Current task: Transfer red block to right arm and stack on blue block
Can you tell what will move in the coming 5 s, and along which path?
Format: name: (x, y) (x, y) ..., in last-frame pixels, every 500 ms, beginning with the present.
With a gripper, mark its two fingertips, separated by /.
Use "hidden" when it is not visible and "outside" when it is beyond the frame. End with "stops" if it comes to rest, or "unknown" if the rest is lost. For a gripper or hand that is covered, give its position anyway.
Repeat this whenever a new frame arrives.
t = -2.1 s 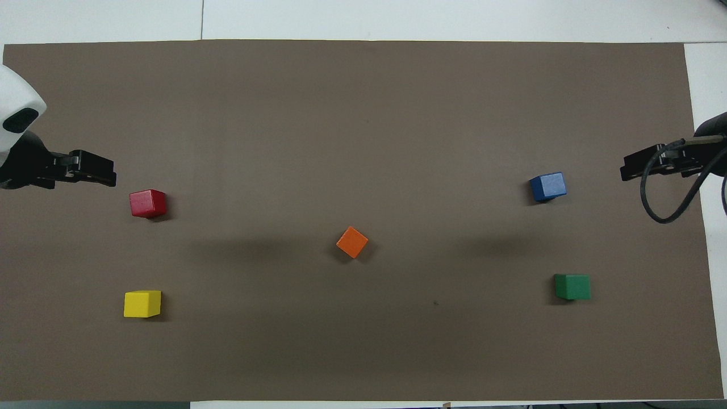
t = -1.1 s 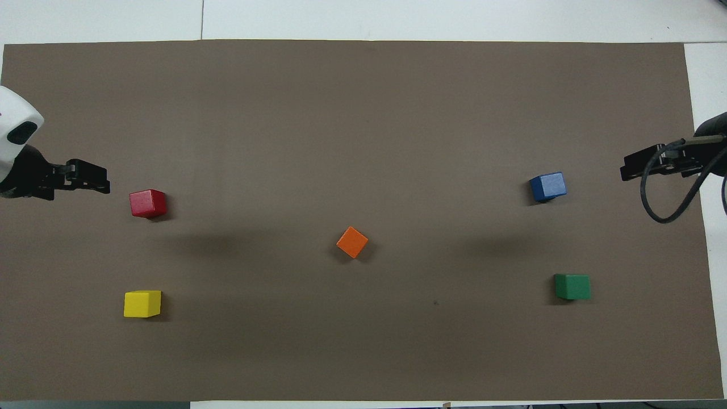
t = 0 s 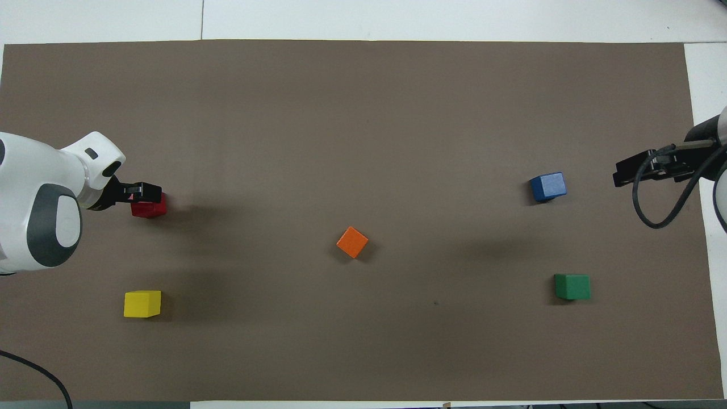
red block: (148, 203) (148, 203) (147, 204) (141, 204) (132, 199) (169, 190) (236, 167) (289, 167) (335, 176) (375, 183) (383, 186)
robot's left gripper: (156, 196)/(113, 198) (162, 200)/(122, 202) (167, 202)/(128, 204) (155, 202)/(132, 206) (140, 191)/(117, 204) (186, 178)/(171, 204) (247, 150)/(245, 181) (297, 152)/(301, 182) (355, 158)/(363, 188) (378, 165)/(388, 196) (388, 168)/(397, 198)
robot's right gripper: (676, 175)/(619, 179) (676, 174)/(620, 178) (676, 172)/(619, 176) (615, 167)/(577, 163) (544, 146)/(543, 130) (501, 174)/(529, 159) (468, 178)/(505, 155) (438, 185)/(473, 161) (407, 174)/(429, 155) (402, 171)/(423, 159) (398, 176)/(420, 163)

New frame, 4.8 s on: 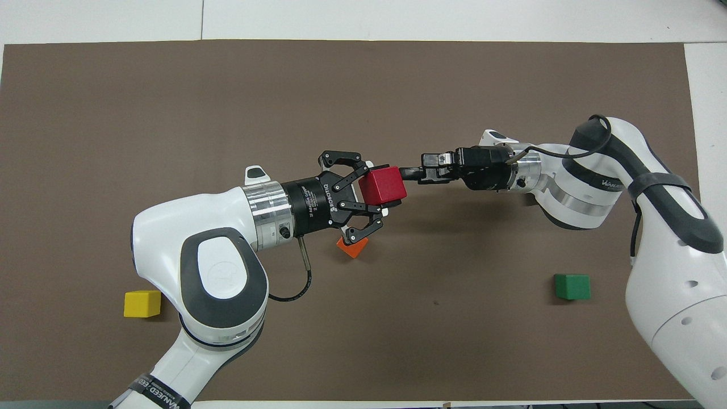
red block: (383, 185) (384, 186) (383, 186) (381, 187) (380, 188) (379, 189) (378, 189) (377, 190) (377, 190) (378, 187) (386, 169)
robot's left gripper: (386, 167)/(397, 197) (387, 168)/(397, 198) (386, 168)/(396, 198) (386, 169)/(396, 198) (385, 170)/(395, 199) (384, 171)/(394, 200) (383, 171)/(393, 200) (383, 170)/(393, 200) (374, 164)/(390, 215) (324, 164)/(343, 215) (258, 165)/(276, 214)
robot's right gripper: (400, 173)/(421, 160) (392, 184)/(413, 169) (387, 196)/(410, 180) (382, 206)/(403, 190) (370, 207)/(390, 190) (361, 206)/(375, 195) (361, 205)/(372, 195) (361, 205)/(372, 195) (360, 204)/(371, 193) (360, 204)/(371, 193) (361, 192)/(369, 181)

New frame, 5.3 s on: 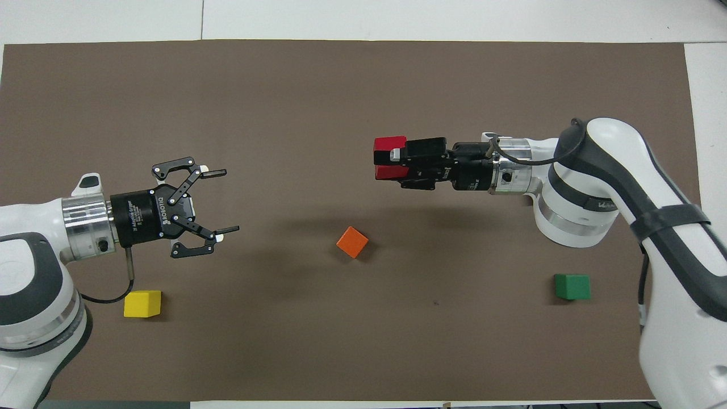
red block: (391, 158) (460, 153) (511, 158) (543, 171) (564, 178) (569, 174) (566, 169) (563, 166) (561, 167) (558, 168) (556, 171)
robot's left gripper: (224, 171)/(237, 222) (170, 202)/(165, 251) (132, 238)/(99, 261) (84, 242)/(35, 254) (85, 228)/(29, 233) (89, 208)/(35, 212) (86, 205)/(31, 209) (80, 204)/(24, 208) (72, 204)/(15, 209) (95, 200)/(38, 201) (97, 196)/(39, 197)
robot's right gripper: (375, 172)/(375, 158) (455, 166)/(438, 157) (527, 169)/(502, 168) (544, 181)/(519, 182) (580, 188)/(555, 191) (580, 178)/(555, 182) (575, 175)/(550, 179) (572, 172)/(548, 176) (570, 171)/(546, 175) (567, 172)/(543, 177) (565, 177)/(541, 181)

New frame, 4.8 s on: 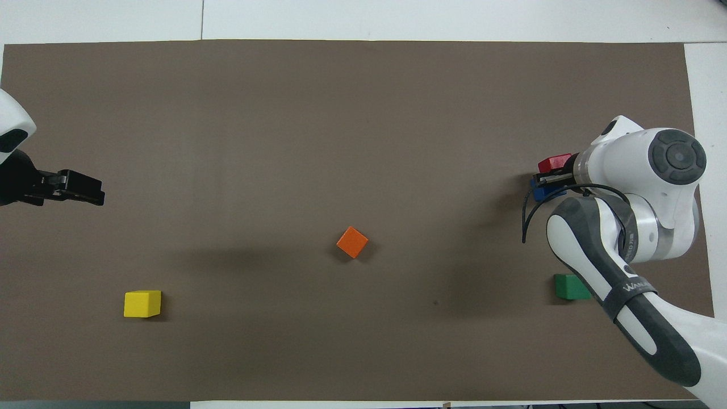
robot's right gripper: (566, 175)/(542, 179) (565, 179)/(541, 183) (567, 184)/(543, 188) (570, 186)/(546, 190) (570, 186)/(546, 190) (569, 187)/(545, 190) (569, 185)/(545, 189) (568, 187)/(544, 191) (568, 187)/(544, 191) (577, 187)/(539, 194) (582, 184)/(541, 190)

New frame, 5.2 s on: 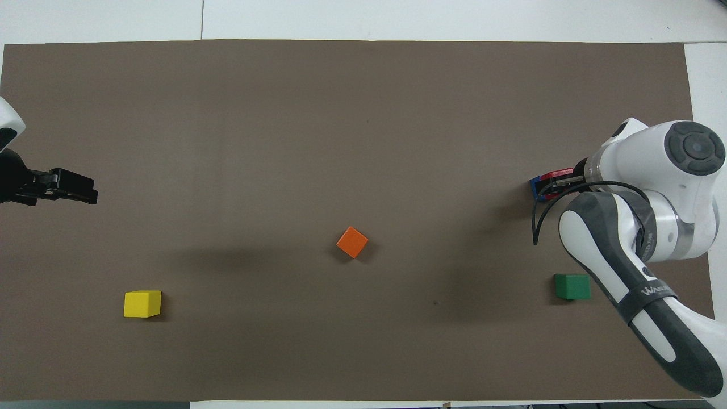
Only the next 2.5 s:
robot's right gripper: (586, 183)/(543, 189) (613, 176)/(565, 180) (673, 197)/(617, 202) (707, 192)/(650, 197) (710, 191)/(652, 195) (718, 189)/(659, 194)

